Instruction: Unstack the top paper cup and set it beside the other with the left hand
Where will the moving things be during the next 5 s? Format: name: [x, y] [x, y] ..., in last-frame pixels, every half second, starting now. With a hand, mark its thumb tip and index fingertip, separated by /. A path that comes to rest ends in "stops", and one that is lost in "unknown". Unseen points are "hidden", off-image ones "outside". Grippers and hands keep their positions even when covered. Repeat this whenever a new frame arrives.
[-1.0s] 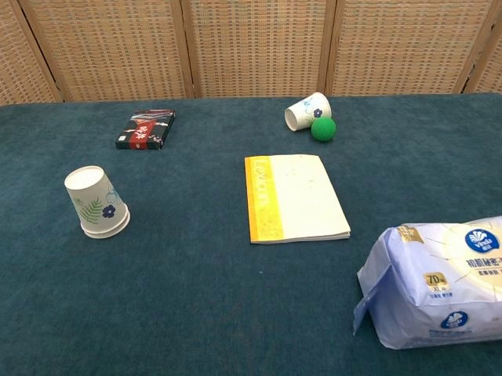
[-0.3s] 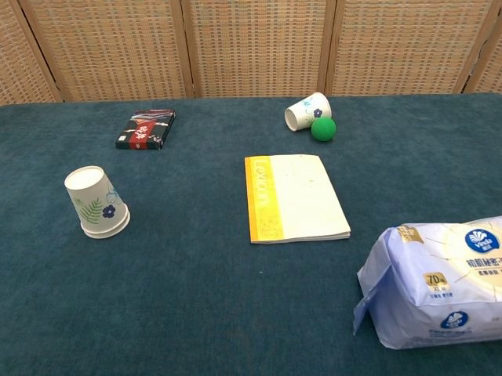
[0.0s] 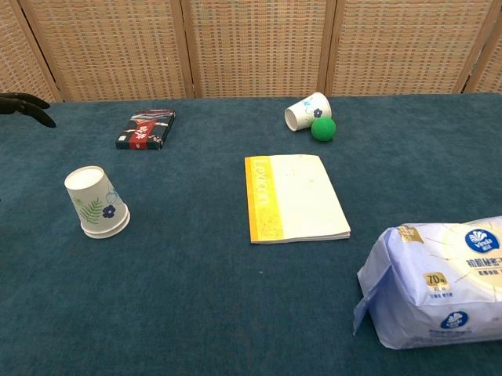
white paper cup with blue flowers and fern: [96, 201] [96, 201] [96, 201] [96, 201] [95, 197] [89, 185] [76, 171] [60, 161] [27, 153] [35, 176] [43, 199]
white paper cup with green flowers: [99, 205] [99, 205] [99, 205] [99, 205] [98, 202] [101, 200] [108, 211] stops
left robot hand: [0, 200]/[54, 126] [56, 192]/[93, 150] [73, 189]/[98, 159] [71, 193]/[96, 164] [73, 191]/[93, 166] [64, 177]/[86, 151] [46, 161]/[72, 134] [29, 150]/[54, 123] [0, 140]/[14, 110] outside outside

